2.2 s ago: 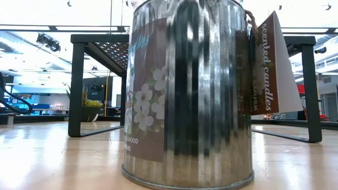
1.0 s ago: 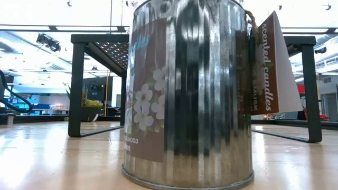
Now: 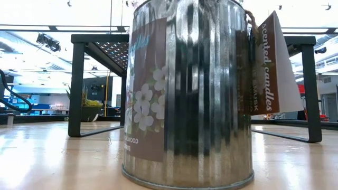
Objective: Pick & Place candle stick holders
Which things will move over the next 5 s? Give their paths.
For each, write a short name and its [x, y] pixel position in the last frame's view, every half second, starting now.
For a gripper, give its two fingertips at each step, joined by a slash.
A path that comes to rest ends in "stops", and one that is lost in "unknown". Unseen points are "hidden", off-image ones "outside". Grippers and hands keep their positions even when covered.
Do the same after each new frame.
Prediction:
silver tin candle with tag: [188, 92] [188, 92] [188, 92] [179, 92] [135, 92] [90, 92] [37, 91] [26, 91] [18, 92] stops
robot's left gripper: outside [104, 33]/outside [105, 60]/[171, 20] [83, 68]/[146, 34] [47, 64]/[110, 32] outside/[42, 37] outside/[5, 48] outside outside [25, 12]/outside [36, 17]/outside

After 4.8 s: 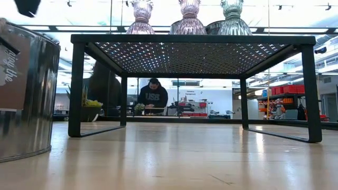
robot's left gripper: [24, 10]/outside [38, 19]/outside [53, 10]/outside [46, 2]/outside [31, 5]/outside [19, 27]/outside [5, 45]/[21, 9] outside/[10, 44] [19, 74]/[35, 59] [6, 73]/[18, 48] outside

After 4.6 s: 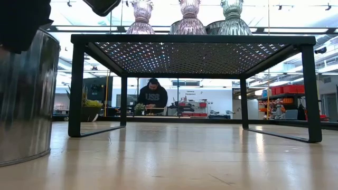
silver tin candle with tag: [17, 93] [15, 93] [9, 60] [1, 11] hidden hidden [133, 14] [135, 26] [141, 35] [144, 37] [145, 37]
robot's left gripper: [7, 73]/[18, 48] outside outside outside outside outside [126, 11]/outside [128, 36]/[142, 21] [137, 46]/[152, 30] [142, 47]/[158, 29] [143, 49]/[161, 31]

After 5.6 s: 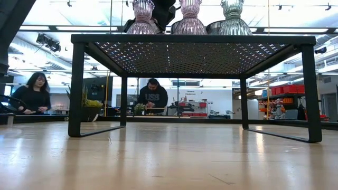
silver tin candle with tag: [147, 37] [150, 37] [151, 37] [151, 37] [153, 37] [164, 40] stops
silver tin candle: [187, 37] [188, 37] [188, 37] [188, 37] [189, 37] [199, 36] stops
silver tin candle: [222, 37] [223, 37] [223, 37] [223, 37] [224, 37] [233, 37] stops
robot's left gripper: [145, 48]/[163, 30] [148, 48]/[168, 29] [147, 48]/[166, 27] [147, 48]/[166, 29] [147, 48]/[168, 29] [166, 45]/[186, 23] [183, 44]/[203, 23] [189, 13]/outside outside outside [96, 39]/[94, 18]

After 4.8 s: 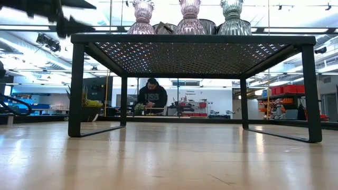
robot's left gripper: [97, 23]/[98, 3] [95, 55]/[92, 35] [98, 37]/[83, 19] [98, 46]/[81, 29] [100, 46]/[87, 24] stops
robot's right gripper: outside outside [294, 13]/[289, 24] [270, 21]/[265, 31] [268, 33]/[264, 43] [269, 32]/[265, 42] [267, 35]/[263, 42] stops

